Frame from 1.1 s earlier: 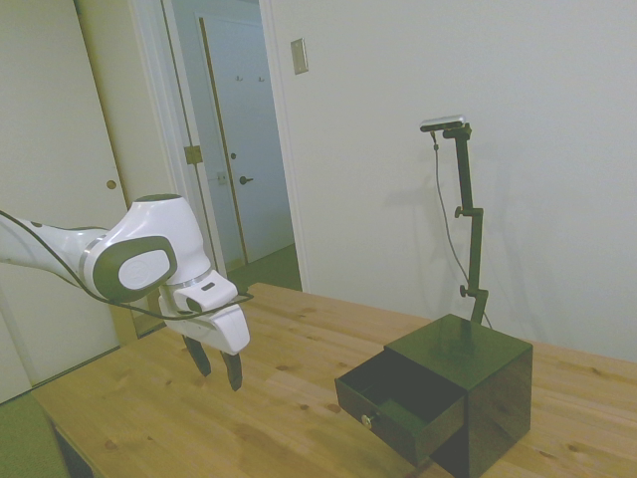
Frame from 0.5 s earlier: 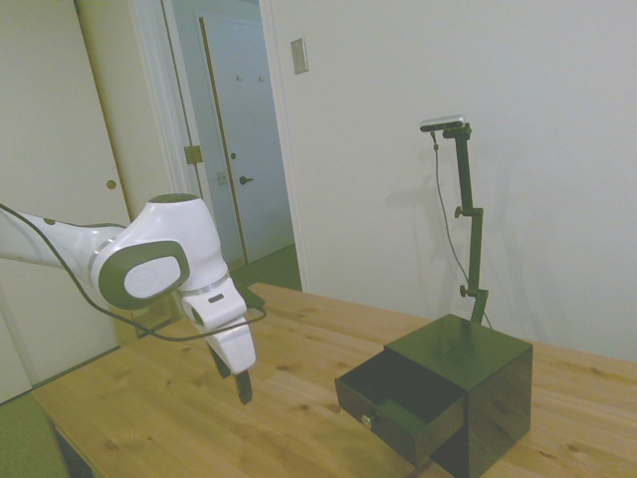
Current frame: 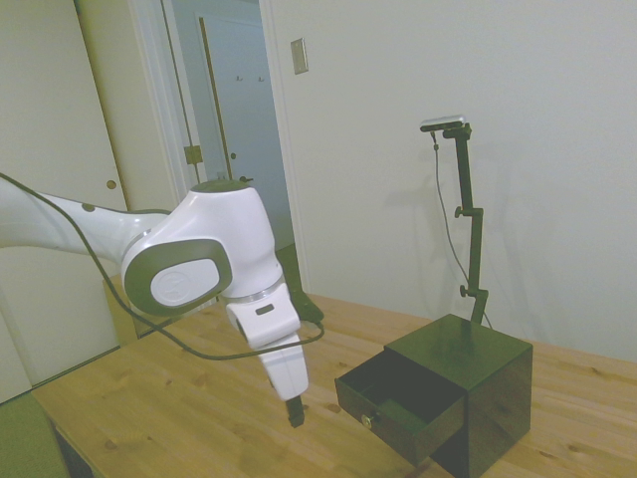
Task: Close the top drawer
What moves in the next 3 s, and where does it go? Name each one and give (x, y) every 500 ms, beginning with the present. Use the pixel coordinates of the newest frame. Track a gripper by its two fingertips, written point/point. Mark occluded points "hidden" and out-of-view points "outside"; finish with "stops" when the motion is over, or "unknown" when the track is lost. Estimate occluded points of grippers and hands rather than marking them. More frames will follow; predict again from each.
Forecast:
black drawer with metal knob: (400, 405) (400, 405) (400, 405) (400, 405) (400, 405) (418, 392) (438, 379)
gripper: (298, 420)/(280, 385) (324, 415)/(302, 383) (318, 417)/(299, 389) (328, 429)/(319, 415) (352, 406)/(352, 406) (375, 389)/(375, 389) (404, 378)/(404, 378)

